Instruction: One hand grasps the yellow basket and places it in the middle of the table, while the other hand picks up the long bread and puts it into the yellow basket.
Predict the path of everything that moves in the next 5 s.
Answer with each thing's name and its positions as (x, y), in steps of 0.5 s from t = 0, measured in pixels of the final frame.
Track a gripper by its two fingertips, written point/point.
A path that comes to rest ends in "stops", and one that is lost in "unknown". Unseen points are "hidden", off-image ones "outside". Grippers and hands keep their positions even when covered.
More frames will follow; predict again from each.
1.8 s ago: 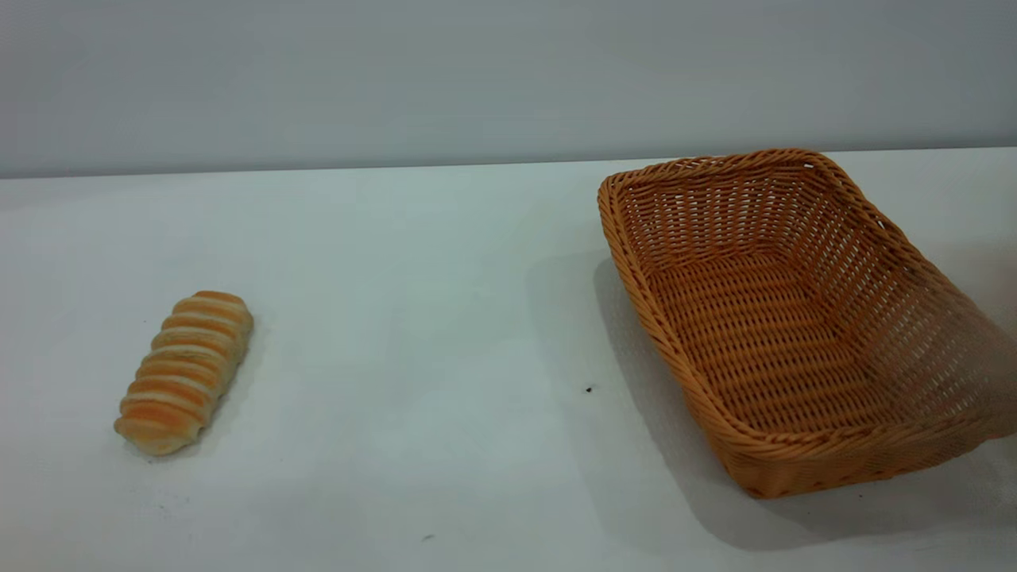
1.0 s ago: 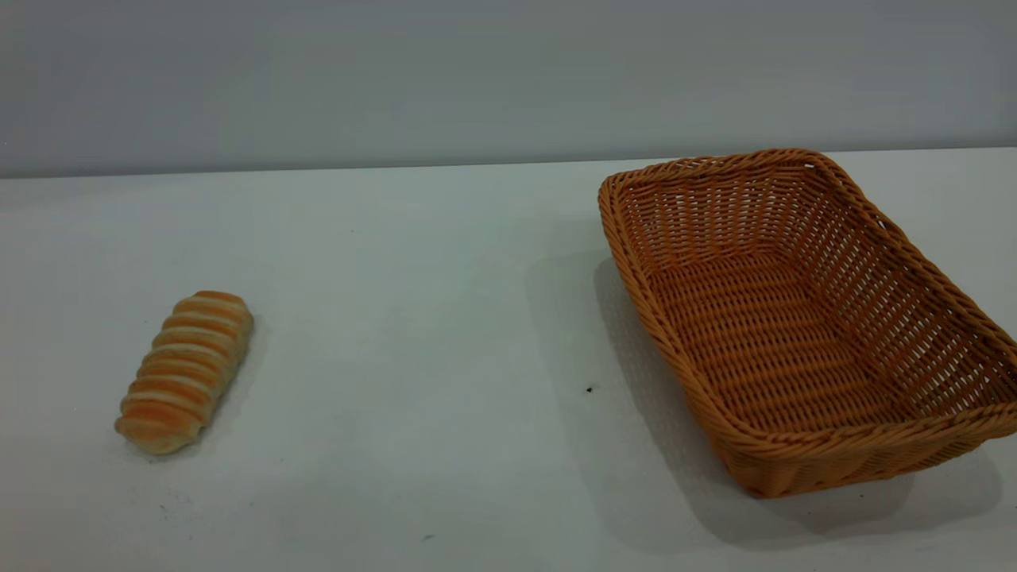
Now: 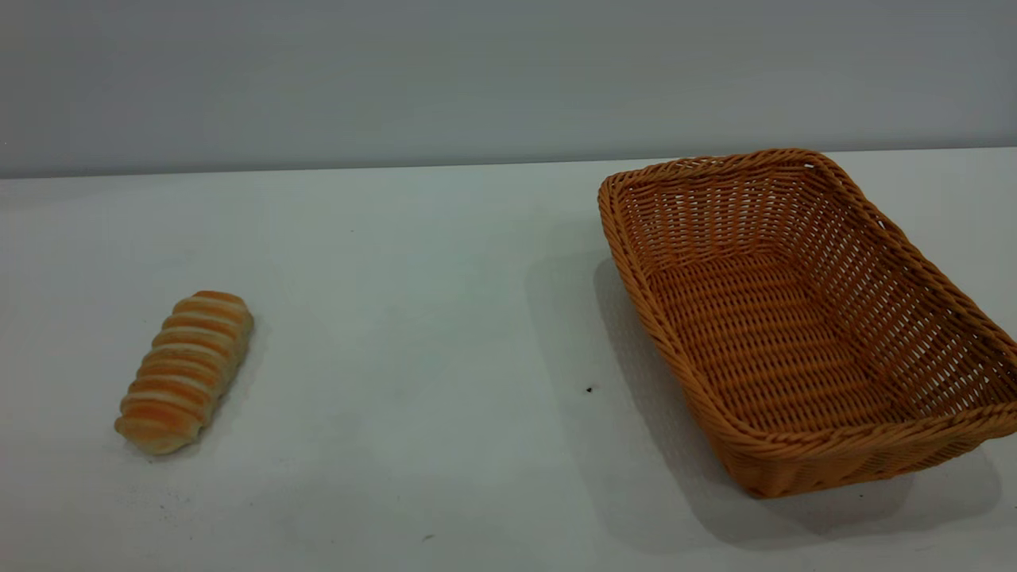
yellow-brown wicker basket: (804, 323) (804, 323) (804, 323) (804, 323) (804, 323) (804, 323) (804, 323) (804, 323) (776, 319) (711, 321) (610, 363)
robot's right gripper: outside outside outside outside (1002, 339)/outside (979, 387)/outside (949, 393)/(1014, 450) (910, 423)/(966, 479) (892, 430)/(928, 470) (878, 413)/(891, 427) (835, 400)/(849, 409)

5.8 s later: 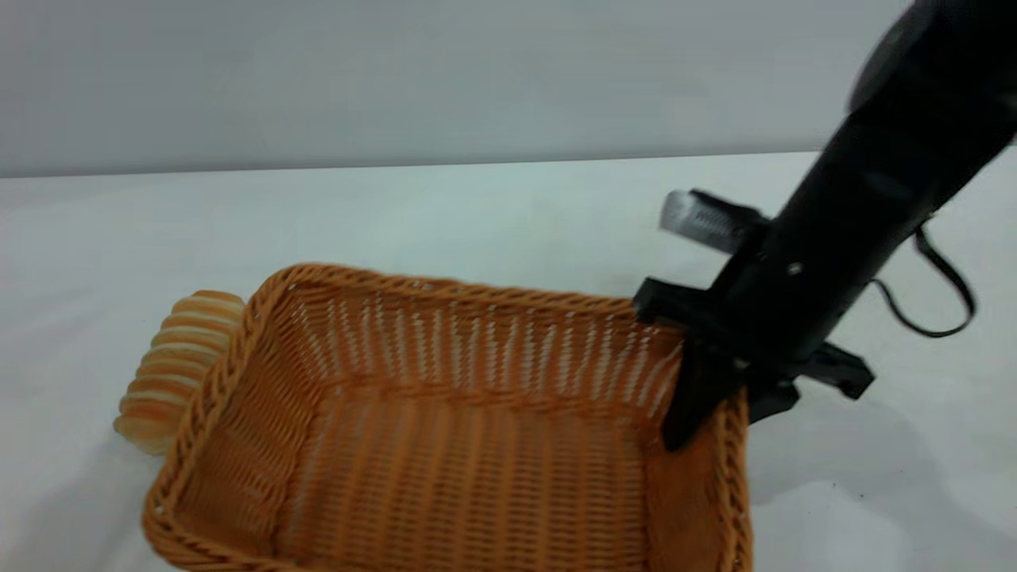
yellow-brown wicker basket: (451, 435) (436, 438) (432, 397) (434, 397) (444, 394) (454, 391) stops
robot's left gripper: outside outside outside outside outside outside outside outside outside (146, 113)/(180, 113) (141, 323)/(170, 320)
robot's right gripper: (674, 442)/(689, 447) (650, 415)/(665, 419) (640, 386)/(655, 390) (622, 377)/(673, 392) (652, 360)/(712, 371) (751, 182)/(814, 194) outside outside outside outside outside

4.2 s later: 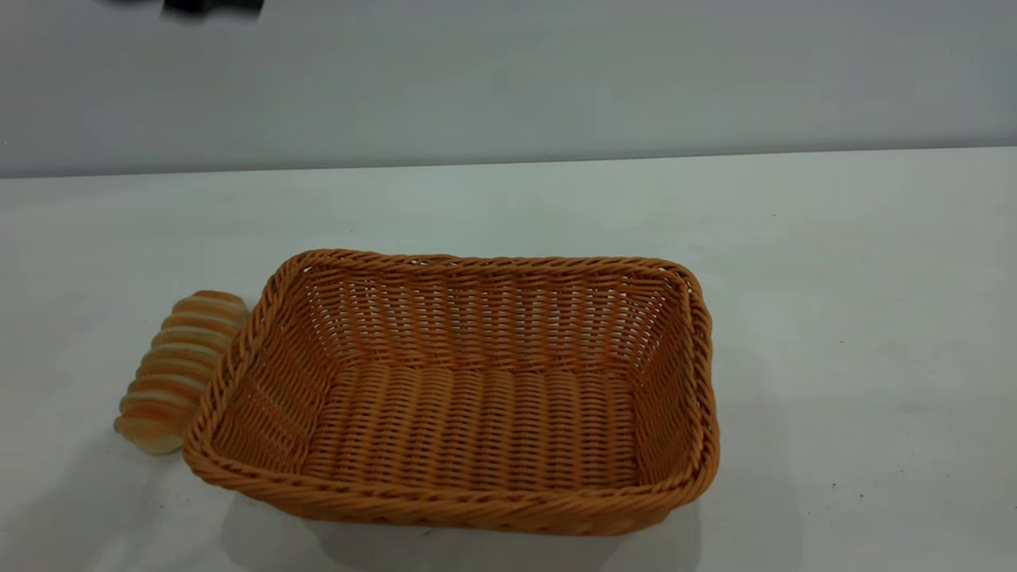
long ridged bread: (184, 372) (184, 372) (184, 372) (184, 372) (184, 372) (184, 372) (175, 316) (251, 197) (368, 182) (455, 298) (483, 352)
robot's left gripper: outside/(259, 8) (173, 176)/(204, 174) (51, 284)/(86, 287) (115, 311)/(147, 310) (152, 334)/(182, 334) (162, 360)/(188, 359) (172, 348)/(172, 348) (191, 138)/(192, 139) (348, 145)/(348, 145) (475, 262)/(475, 262) (491, 324)/(490, 325)

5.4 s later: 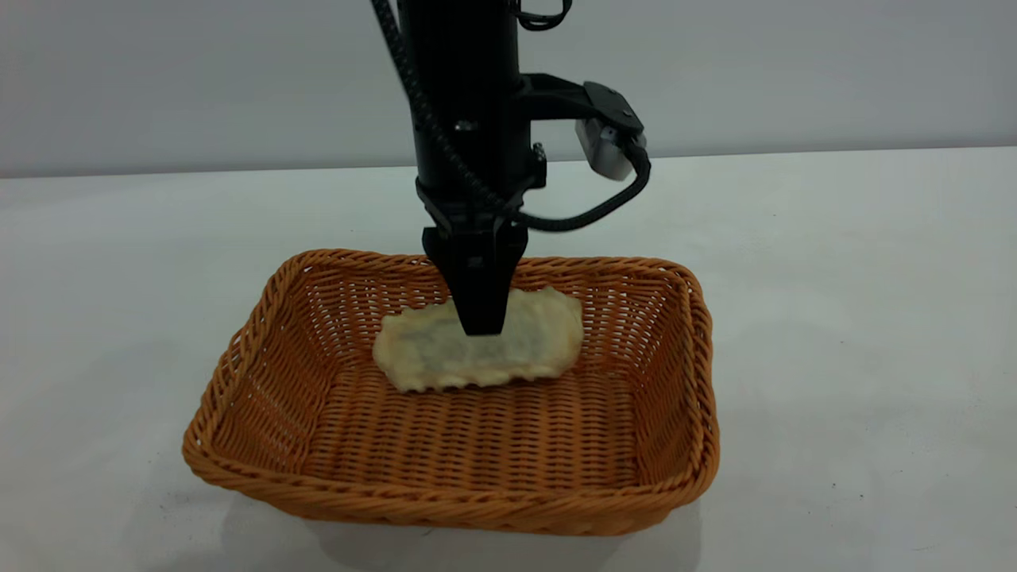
robot's left gripper: (483, 299)/(484, 331) outside outside outside outside outside outside outside outside stops

